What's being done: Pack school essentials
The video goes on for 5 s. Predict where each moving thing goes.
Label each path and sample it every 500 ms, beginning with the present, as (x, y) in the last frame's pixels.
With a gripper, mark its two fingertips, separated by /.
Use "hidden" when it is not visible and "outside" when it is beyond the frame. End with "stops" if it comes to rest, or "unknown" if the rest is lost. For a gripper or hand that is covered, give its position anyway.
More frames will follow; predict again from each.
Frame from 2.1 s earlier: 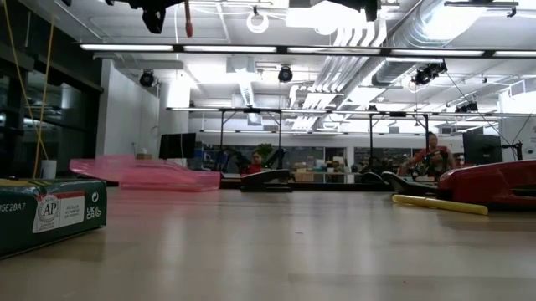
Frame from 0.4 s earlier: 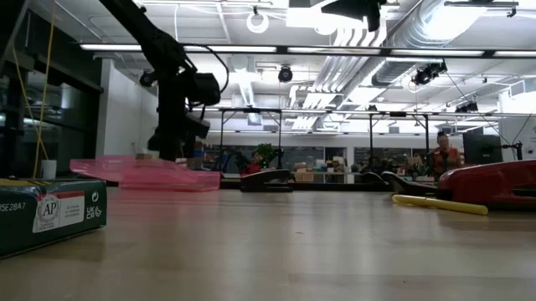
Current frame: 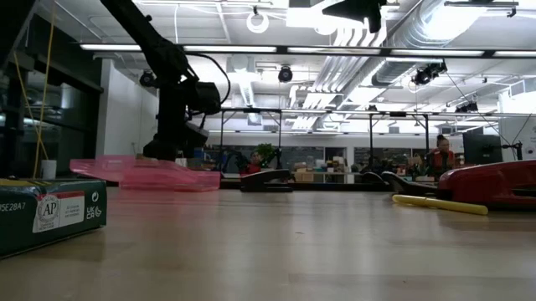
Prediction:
yellow highlighter: (440, 204) (440, 204) (440, 204) (440, 204) (440, 204) (433, 204) (415, 203) (406, 202) (406, 202) (386, 184) (298, 68)
robot's left gripper: (167, 174)/(167, 174) (166, 168)/(163, 173) (215, 85)/(220, 78) outside outside outside outside outside outside outside outside
robot's right gripper: outside/(322, 12) outside/(322, 12) outside/(321, 11) outside/(321, 11) (347, 62)/(360, 78) (392, 160)/(413, 160) (401, 200)/(422, 197) (390, 197)/(409, 197) (406, 210)/(419, 207) (366, 180)/(367, 180) (297, 74)/(297, 74)

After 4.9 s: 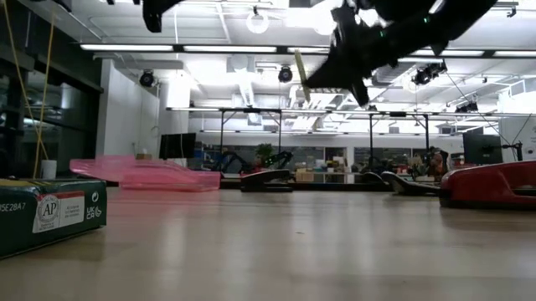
yellow highlighter: (302, 76) (271, 16) (256, 12) (254, 8) (255, 8) (252, 6) (209, 3) (196, 15) (184, 103) (171, 152) (170, 169)
robot's left gripper: outside outside (258, 9)/outside (265, 11)/outside (265, 0)/outside outside (217, 4)/(217, 3) (203, 7)/(203, 6) (183, 125)/(184, 124) (171, 157)/(172, 157) (170, 168)/(174, 166)
robot's right gripper: (301, 85)/(301, 85) (269, 17)/(269, 17) (255, 17)/(255, 17) (253, 11)/(253, 11) (253, 12)/(253, 12) (253, 10)/(253, 11) (295, 20)/(299, 38) (305, 3)/(308, 25) (306, 12)/(310, 33) (306, 17)/(311, 38) (306, 20)/(312, 41)

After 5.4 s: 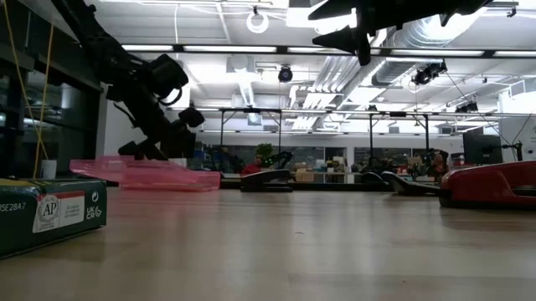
purple-handled scissors: hidden hidden hidden hidden hidden hidden hidden hidden hidden (335, 77) (310, 59)
robot's left gripper: (175, 165)/(187, 157) (214, 53)/(218, 37) outside outside outside outside outside outside outside outside (211, 1)/outside
robot's right gripper: (306, 20)/(312, 41) (306, 15)/(311, 36) outside/(309, 20) (316, 22)/(321, 45) outside outside outside outside outside (441, 109)/(441, 110) (296, 70)/(297, 71)

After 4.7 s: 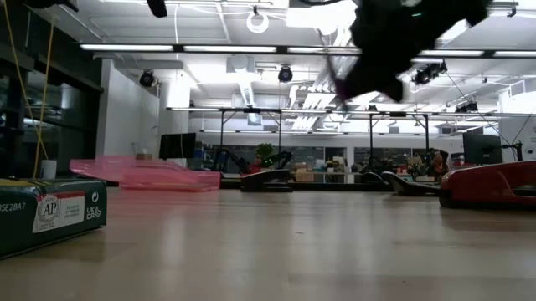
purple-handled scissors: (335, 77) (293, 47) (292, 47) (276, 50) (259, 54) (231, 41) (208, 31) (202, 29) (197, 26) (190, 75) (182, 137)
robot's left gripper: outside (224, 15)/outside (227, 18)/(227, 2) (262, 36)/(265, 20) (261, 45)/(265, 35) (258, 52)/(259, 52) (201, 3)/(201, 3) outside outside (199, 88)/(199, 88) (179, 127)/(179, 127)
robot's right gripper: (338, 95)/(338, 97) (294, 63)/(294, 64) (292, 61)/(293, 62) (259, 68)/(260, 69) (260, 71)/(261, 71) (258, 65)/(264, 72) (300, 47)/(308, 59) outside/(309, 20) outside/(308, 19) outside/(309, 23) (308, 7)/(311, 31)

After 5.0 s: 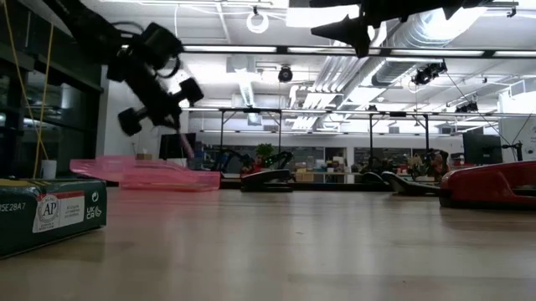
purple-handled scissors: (182, 137) (180, 155) (176, 163) (174, 174) hidden hidden hidden hidden hidden hidden hidden
robot's left gripper: (179, 127)/(179, 127) (175, 146)/(175, 146) (177, 157)/(181, 154) (175, 150)/(186, 145) (175, 115)/(186, 108) (185, 11)/outside outside stops
robot's right gripper: (308, 7)/(311, 31) (309, 9)/(311, 33) (308, 12)/(311, 35) (308, 12)/(312, 35) (308, 11)/(311, 34) outside/(309, 20) outside/(308, 12) outside/(309, 19) (425, 25)/(454, 69) outside outside

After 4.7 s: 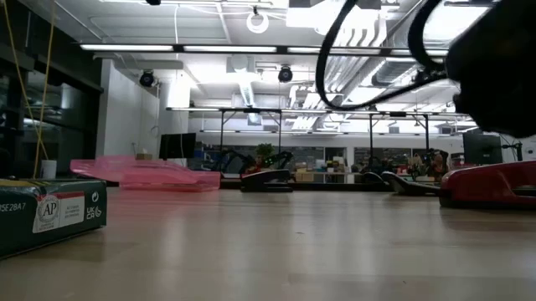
pink ruler: hidden hidden hidden (444, 126) (345, 79) (284, 40) (276, 21) (265, 13) (272, 10) (274, 9) (259, 15)
robot's left gripper: outside outside outside outside outside (205, 4)/outside (210, 4)/outside (250, 19)/(251, 3) (275, 17)/outside (275, 7)/outside (268, 5)/(268, 4)
robot's right gripper: outside outside outside (397, 110)/(397, 110) (300, 82)/(300, 82) (279, 5)/(279, 5) (279, 1)/(279, 1) outside outside outside outside

